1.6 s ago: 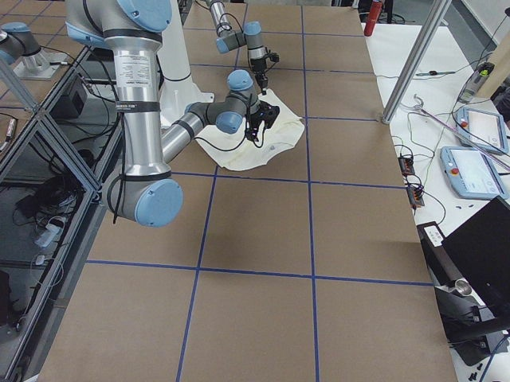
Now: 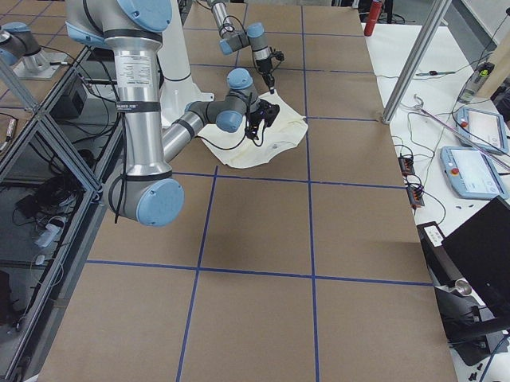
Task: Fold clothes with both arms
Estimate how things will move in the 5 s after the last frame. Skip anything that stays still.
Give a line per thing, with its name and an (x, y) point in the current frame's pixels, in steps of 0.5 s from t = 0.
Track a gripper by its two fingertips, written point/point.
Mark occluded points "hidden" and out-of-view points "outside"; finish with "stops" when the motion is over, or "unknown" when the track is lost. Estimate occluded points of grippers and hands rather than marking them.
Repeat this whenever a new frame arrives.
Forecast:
cream shirt: (257, 131) (272, 124) (288, 118) stops
robot's left gripper: (273, 94)/(273, 94) (299, 86)/(299, 86) (326, 93)/(326, 93) (328, 94)/(330, 95) (323, 89)/(325, 91) (322, 88)/(324, 89) stops
robot's right gripper: (267, 122)/(258, 139) (269, 118)/(259, 135) (271, 110)/(262, 127) (267, 106)/(259, 122) (257, 108)/(247, 123) (249, 115)/(237, 128) (247, 119)/(235, 131) (247, 120)/(235, 133) (246, 122)/(235, 134) (245, 124)/(236, 133) (242, 126)/(240, 128)

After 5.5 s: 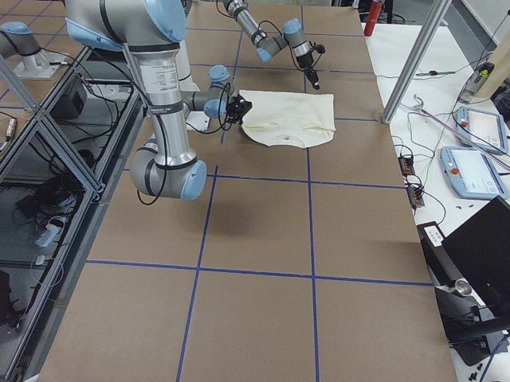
cream shirt: (288, 118) (287, 118) (287, 118) (286, 119) (286, 119) (286, 119) (284, 118) (278, 117) stops
robot's left gripper: (315, 88)/(318, 89) (293, 83)/(295, 84) (253, 85)/(257, 86) (239, 90)/(243, 92) (238, 93)/(241, 95) (238, 94)/(241, 95) (238, 93)/(241, 96) (239, 95)/(239, 95) (235, 83)/(235, 83) (226, 72)/(227, 72) (254, 73)/(254, 73)
robot's right gripper: (242, 124)/(241, 124) (241, 119)/(241, 120) (239, 120)/(239, 120) (239, 120)/(239, 120) (239, 121)/(239, 121) (239, 120)/(239, 121) (240, 120)/(239, 120) (240, 120)/(239, 120) (232, 115)/(232, 116) (227, 104)/(226, 104) (261, 102)/(260, 102)

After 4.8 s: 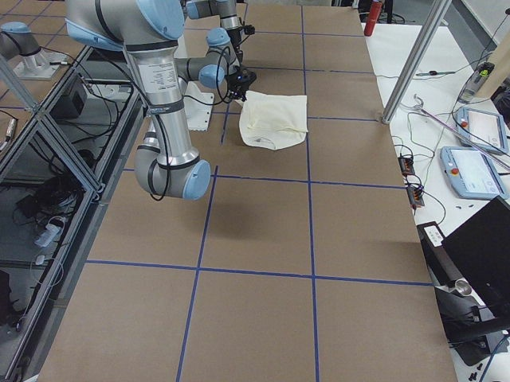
cream shirt: (272, 117) (277, 118) (281, 119) (283, 120) stops
robot's left gripper: (240, 73)/(240, 73) (270, 72)/(271, 72) (288, 78)/(288, 78) (299, 86)/(299, 86) (312, 89)/(313, 90) (301, 81)/(302, 82) (287, 90)/(287, 90) (278, 96)/(278, 96) (272, 98)/(272, 98) (266, 99)/(266, 99) (258, 96)/(258, 97)
robot's right gripper: (245, 101)/(245, 102) (278, 103)/(278, 103) (295, 108)/(294, 109) (301, 115)/(301, 115) (304, 122)/(303, 122) stops

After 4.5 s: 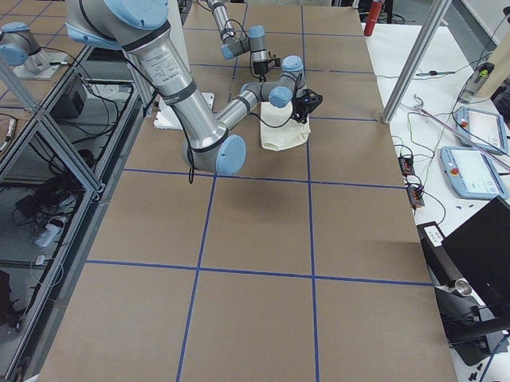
robot's left gripper: (265, 99)/(265, 99) (258, 96)/(258, 96) (254, 90)/(254, 90) (261, 98)/(261, 98) (268, 98)/(268, 98) (273, 96)/(273, 96) (278, 92)/(278, 92) (289, 79)/(289, 79) (296, 51)/(296, 51) (303, 18)/(302, 18) outside/(303, 1)
robot's right gripper: (305, 123)/(305, 124) (305, 124)/(305, 124) (305, 126)/(305, 126) (305, 126)/(304, 126) (305, 126)/(304, 126) (305, 127)/(305, 127) (313, 132)/(308, 138) (324, 142)/(316, 157) (333, 168)/(330, 188) (325, 215)/(328, 240) (314, 231)/(317, 258)

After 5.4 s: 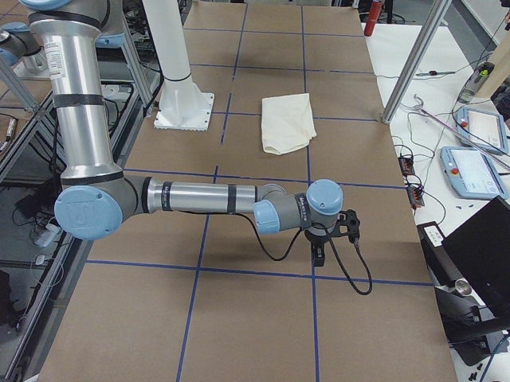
robot's left gripper: outside/(290, 2) outside outside outside stops
robot's right gripper: (314, 234)/(316, 260) (314, 233)/(316, 260) (313, 225)/(315, 252) (310, 219)/(312, 246) (309, 218)/(311, 245) (309, 215)/(311, 242) (308, 214)/(311, 241) (309, 212)/(312, 238) (309, 207)/(313, 233) (309, 210)/(314, 235) (309, 212)/(314, 237)

